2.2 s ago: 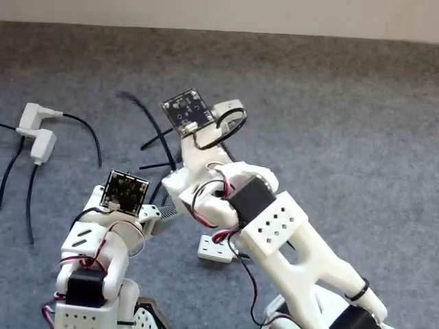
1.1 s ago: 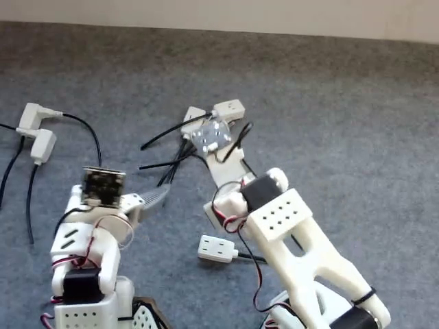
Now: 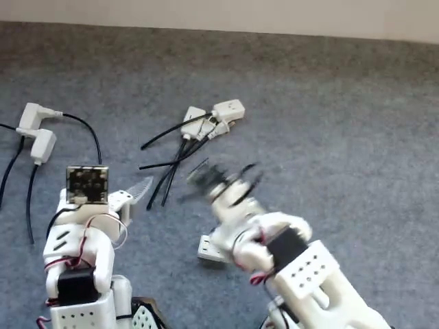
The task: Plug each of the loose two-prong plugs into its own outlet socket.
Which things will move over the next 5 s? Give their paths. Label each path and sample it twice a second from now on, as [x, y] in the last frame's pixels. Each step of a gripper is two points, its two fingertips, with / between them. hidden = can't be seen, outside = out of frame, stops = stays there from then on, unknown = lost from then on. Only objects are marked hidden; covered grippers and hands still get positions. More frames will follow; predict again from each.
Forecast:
white outlet socket with black cord: [217, 249] [217, 249] [217, 249] [217, 249] [216, 241] [212, 213] [210, 197] [210, 213] [210, 219] stops
white two-prong plug with black cord: [225, 218] [284, 198] [318, 196] [320, 196] [315, 196] [315, 196] [314, 197] [313, 200] [292, 190] [252, 186] [211, 186]
left gripper: [88, 174]/[152, 177] [159, 212]/[182, 243] [197, 226]/[195, 263] [209, 230]/[205, 260] [212, 229]/[208, 256] [207, 204]/[212, 223] [203, 186]/[220, 203] [206, 193]/[229, 212] [139, 174]/[179, 177] [106, 179]/[150, 173] [93, 193]/[138, 183]
right gripper: [220, 222]/[231, 213] [278, 199]/[292, 197] [311, 195]/[326, 197] [313, 196]/[327, 197] [308, 196]/[323, 197] [308, 196]/[322, 197] [308, 197]/[322, 198] [306, 200]/[321, 200] [285, 191]/[300, 189] [246, 189]/[260, 184] [205, 190]/[218, 184]

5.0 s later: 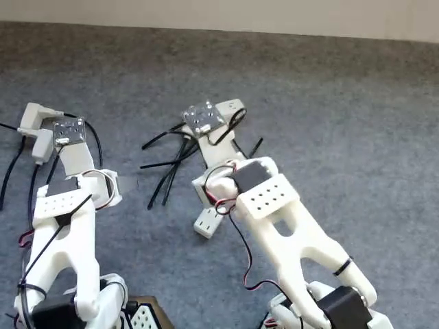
white two-prong plug with black cord: [211, 186] [215, 189] [218, 192] [220, 195] [218, 199] [217, 203] [216, 205] [214, 207] [213, 209] [213, 211] [212, 213]
right gripper: [205, 190]/[218, 184] [209, 192]/[222, 187] [212, 195]/[225, 189] [214, 198]/[227, 192] [212, 202]/[225, 197] [211, 206]/[224, 200] [210, 208]/[223, 203] [208, 210]/[221, 204] [207, 213]/[220, 206] [207, 214]/[219, 207] [206, 216]/[218, 209]

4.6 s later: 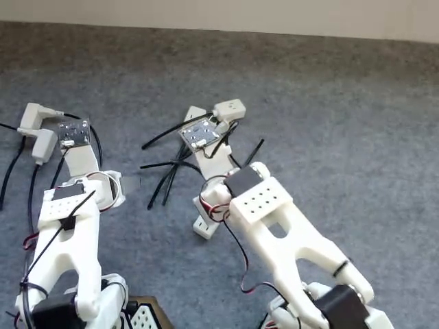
white outlet socket with black cord: [210, 219] [209, 220] [209, 220] [209, 220] [209, 220] [209, 220] [211, 221] hidden hidden hidden [75, 141]
white two-prong plug with black cord: [213, 211] [212, 213] [212, 213] [212, 213] [213, 214] [214, 214] [217, 214] hidden hidden hidden [93, 140]
left gripper: [96, 195]/[141, 182] [96, 195]/[141, 182] [96, 195]/[141, 182] [108, 196]/[153, 192] [135, 204]/[175, 214] [183, 217]/[208, 240] [199, 216]/[217, 243] [173, 176]/[190, 197] [131, 132]/[149, 144] [100, 124]/[120, 134] [70, 115]/[91, 125]
right gripper: [206, 215]/[219, 208] [206, 217]/[218, 210] [206, 217]/[220, 209] [236, 196]/[255, 190] [270, 190]/[293, 186] [288, 223]/[309, 222] [285, 232]/[306, 230] [284, 234]/[305, 231] stops

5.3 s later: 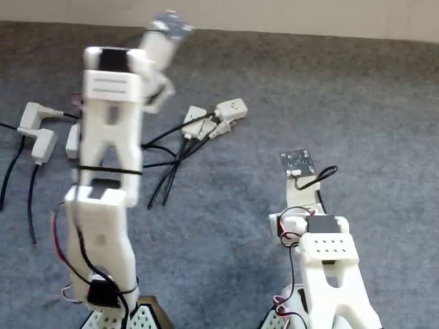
white outlet socket with black cord: [193, 122] [193, 122] [190, 122] [189, 105] [189, 88] [183, 202] [181, 247] [181, 247] [179, 240] [178, 234] hidden
white outlet socket with black cord: [231, 110] [231, 110] [231, 110] [250, 132] [270, 153] [280, 153] [285, 154] stops
white two-prong plug with black cord: [206, 128] [206, 128] [206, 128] [201, 119] [196, 109] stops
left gripper: [132, 103]/[154, 114] [176, 110]/[194, 122] [181, 118]/[202, 136] [180, 99]/[201, 115] [178, 80]/[199, 95] [180, 192]/[187, 212] [178, 232]/[180, 251] [174, 232]/[178, 247] [164, 220]/[169, 235] [158, 203]/[165, 217] [164, 215]/[170, 230]
right gripper: [284, 236]/[305, 234] [281, 237]/[302, 234] [281, 237]/[301, 234] [281, 237]/[301, 234] [281, 237]/[302, 234] [293, 243]/[314, 243] [296, 246]/[317, 247] stops

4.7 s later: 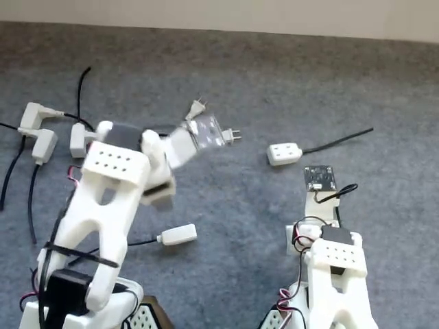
white outlet socket with black cord: [178, 234] hidden hidden [174, 217] stops
white two-prong plug with black cord: [224, 136] [224, 136] [224, 136] [224, 136] [224, 136] [224, 136] [225, 137] [228, 141] [232, 145] [226, 135] [242, 170]
left gripper: [158, 197]/[166, 211] [168, 227]/[173, 243] [171, 234]/[175, 252] [162, 207]/[168, 223] [157, 166]/[167, 179] [184, 129]/[194, 140] [210, 130]/[217, 142] [217, 134]/[224, 147] [225, 138]/[230, 152] [220, 130]/[225, 144] [234, 164]/[237, 179]

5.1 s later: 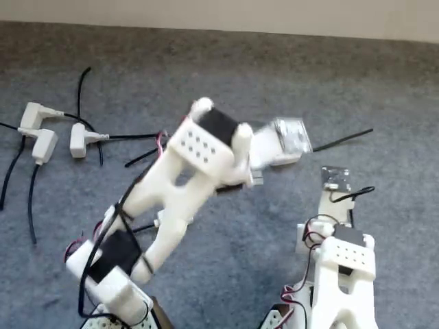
white two-prong plug with black cord: [246, 180] [273, 230] [269, 239] [266, 244] [266, 244] [266, 244] [266, 245] [266, 248] [266, 251] [258, 197] [248, 165]
left gripper: [238, 173]/[241, 188] [263, 222]/[264, 238] [244, 200]/[249, 217] [192, 185]/[203, 199] [125, 199]/[141, 206] [116, 217]/[134, 222] [115, 217]/[133, 222] [115, 218]/[133, 222] [115, 218]/[133, 223] [123, 192]/[140, 197] [128, 169]/[162, 180]
right gripper: [305, 245]/[325, 249] [343, 248]/[361, 259] [338, 251]/[357, 260] [325, 242]/[343, 242] [303, 230]/[315, 215] [283, 244]/[289, 224] [266, 258]/[270, 237] [266, 258]/[269, 240] [265, 258]/[269, 243] [254, 201]/[264, 191] [241, 165]/[254, 159]

